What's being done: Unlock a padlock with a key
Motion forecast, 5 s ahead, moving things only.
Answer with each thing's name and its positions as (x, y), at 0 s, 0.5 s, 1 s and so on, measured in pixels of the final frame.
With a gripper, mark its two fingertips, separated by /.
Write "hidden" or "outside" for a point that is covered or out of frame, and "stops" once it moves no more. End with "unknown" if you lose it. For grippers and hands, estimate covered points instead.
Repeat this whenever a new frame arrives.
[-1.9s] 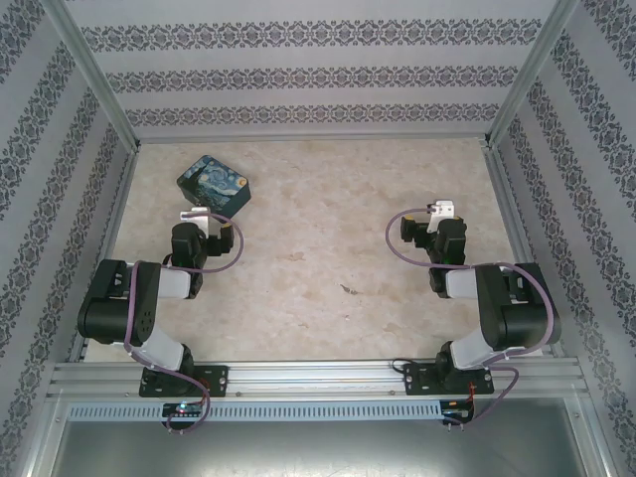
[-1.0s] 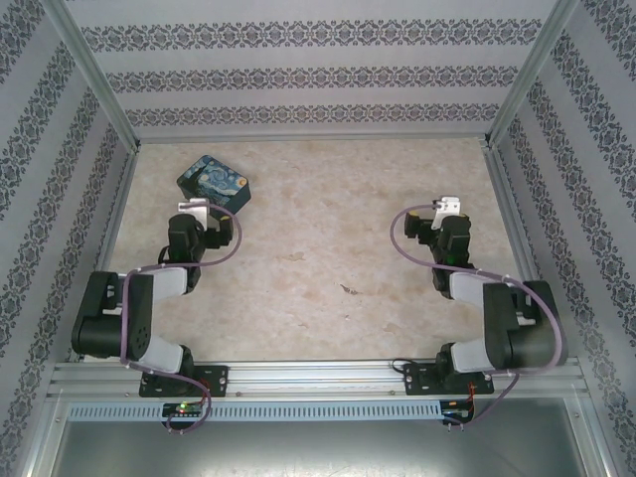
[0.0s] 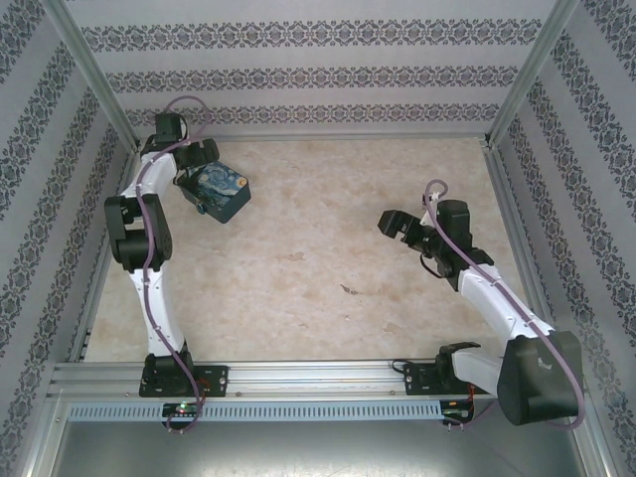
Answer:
Starry Night tin box: (214, 188) (245, 211) (277, 234) (304, 248) (314, 252) (306, 248) (312, 238) stops
small padlock: (202, 209) (236, 233) (270, 257) (295, 271) (304, 276) (303, 273) (311, 265) stops
small keys on a ring: (349, 289) (349, 289) (349, 289) (349, 289) (349, 289) (349, 289) (349, 289) (349, 289) (349, 289) hidden (333, 304)
robot's left gripper: (183, 156)/(213, 148) (200, 161)/(227, 155) (239, 210)/(265, 199) (260, 231)/(287, 219) (270, 229)/(296, 218) (279, 234)/(305, 224) (283, 232)/(308, 220) (269, 222)/(295, 209) (263, 244)/(287, 230) (264, 251)/(288, 237) (265, 251)/(289, 237)
robot's right gripper: (383, 217)/(408, 228) (377, 229)/(401, 240) (350, 247)/(374, 255) (345, 244)/(366, 252) (340, 254)/(352, 258) (334, 241)/(342, 245) (337, 227)/(346, 233) (353, 225)/(371, 234) (347, 277)/(364, 280) (336, 286)/(351, 285) (331, 293)/(348, 291)

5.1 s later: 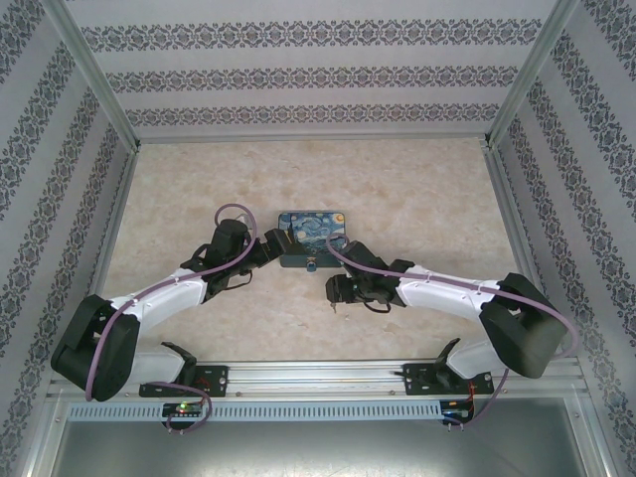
small keys on a ring: (333, 304) (334, 306) hidden hidden hidden (344, 275) (343, 273) (342, 271) (345, 268) stops
robot's left gripper: (265, 251)/(289, 237) (265, 251)/(288, 236) (265, 251)/(287, 236) (265, 251)/(286, 235) (266, 254)/(288, 238) (301, 257)/(321, 245) (337, 257)/(349, 248) (342, 257)/(351, 250) (346, 255)/(351, 250) (344, 256)/(353, 248) (351, 256)/(355, 251)
robot's right gripper: (331, 291)/(348, 289) (330, 296)/(343, 297) (329, 299)/(340, 299) (332, 299)/(335, 300) (328, 301)/(329, 301) (346, 278)/(346, 278) (346, 271)/(346, 271) (345, 267)/(346, 267) (348, 266)/(348, 266) (350, 263)/(351, 263) (351, 260)/(352, 260)

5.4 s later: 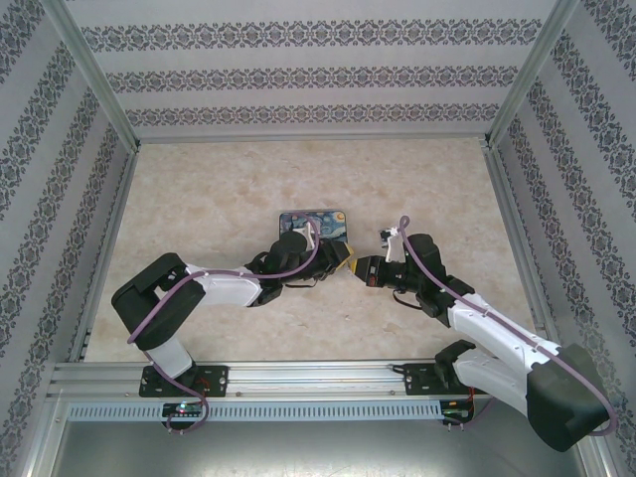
small keys on a ring: (349, 263) (349, 262) (347, 258) (329, 228) (321, 214) (322, 212) (322, 212) (322, 212) (321, 212) (323, 215) (336, 220)
robot's left gripper: (353, 252)/(355, 249) (355, 252)/(355, 251) (350, 248)/(350, 248) (329, 220)/(329, 220) (319, 204)/(319, 204) (322, 200)/(322, 200) (322, 197)/(322, 197) (322, 198)/(322, 198) (321, 197)/(321, 197) (318, 200)/(323, 193) (297, 211)/(311, 202)
robot's right gripper: (352, 264)/(353, 264) (353, 262)/(353, 262) (353, 250)/(375, 256) (352, 216)/(370, 228) (344, 204)/(350, 209) (330, 208)/(333, 211) (324, 208)/(326, 211) (323, 206)/(324, 208) (323, 206)/(323, 207) (325, 207)/(325, 207) (342, 216)/(342, 216)

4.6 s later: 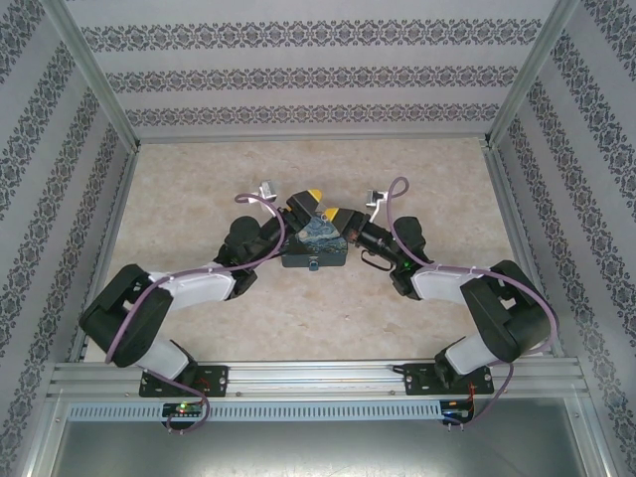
Starry Night tin box: (314, 237) (314, 237) (314, 237) (315, 237) (318, 232) (322, 228) (324, 225) stops
small keys on a ring: (323, 216) (340, 222) (335, 221) (331, 221) (327, 226) (327, 225) (328, 225) stops
robot's left gripper: (313, 199)/(320, 191) (293, 222)/(309, 214) (293, 273)/(312, 271) (304, 271)/(323, 273) (310, 261)/(329, 265) (323, 254)/(342, 258) (329, 250)/(345, 252) (332, 251)/(345, 250) (335, 250)/(348, 247) (343, 249)/(353, 246) (335, 248)/(344, 244)
robot's right gripper: (328, 209)/(328, 210) (344, 218)/(344, 218) (341, 225)/(341, 225) (334, 217)/(334, 217) (329, 221)/(329, 221) (333, 221)/(333, 221) stops

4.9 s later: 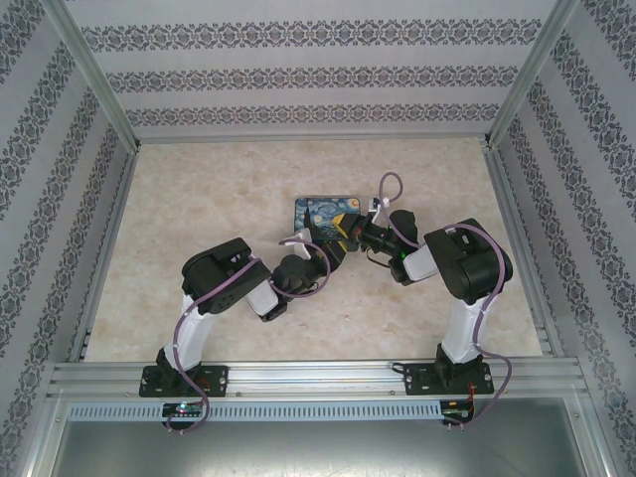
small keys on a ring: (331, 222) (331, 222) (331, 222) (335, 224) (339, 225) (341, 234) (341, 253) (342, 272) (339, 270) (336, 265) (335, 262)
robot's left gripper: (337, 248)/(346, 244) (333, 249)/(339, 245) (335, 248)/(342, 245) (336, 249)/(341, 246) (339, 247)/(340, 247) (326, 254)/(327, 253) (329, 255)/(330, 255) (327, 255)/(327, 254) (323, 248)/(324, 247) stops
robot's right gripper: (336, 217)/(336, 218) (335, 217)/(336, 217) (335, 217)/(336, 217) (335, 217)/(336, 217) (338, 215)/(338, 216) (349, 245)/(349, 245) (354, 267)/(354, 267) (346, 272)/(346, 273) (340, 269)/(340, 269) (339, 259)/(339, 260) (338, 255)/(338, 255)

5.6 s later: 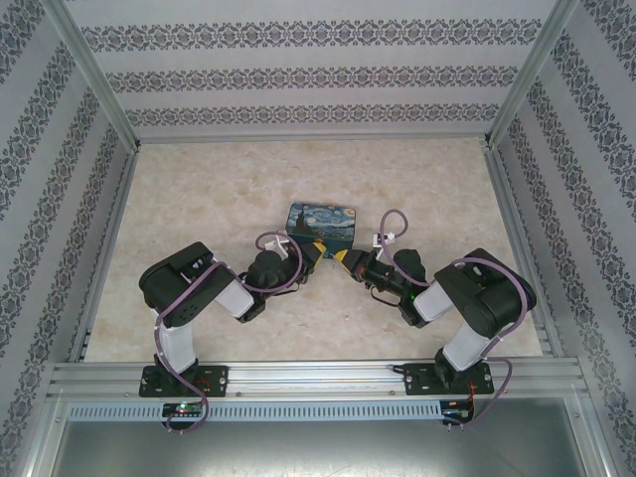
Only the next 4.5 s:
robot's left gripper: (326, 247)/(326, 246) (327, 246)/(327, 245) (327, 247)/(327, 246) (330, 243)/(331, 242) (339, 242)/(339, 241) stops
robot's right gripper: (338, 253)/(338, 254) (337, 253)/(337, 253) (337, 253)/(337, 253) (339, 250)/(339, 250) (343, 246)/(343, 247) (352, 253)/(352, 253) (353, 252)/(353, 252) (347, 253)/(347, 253) stops

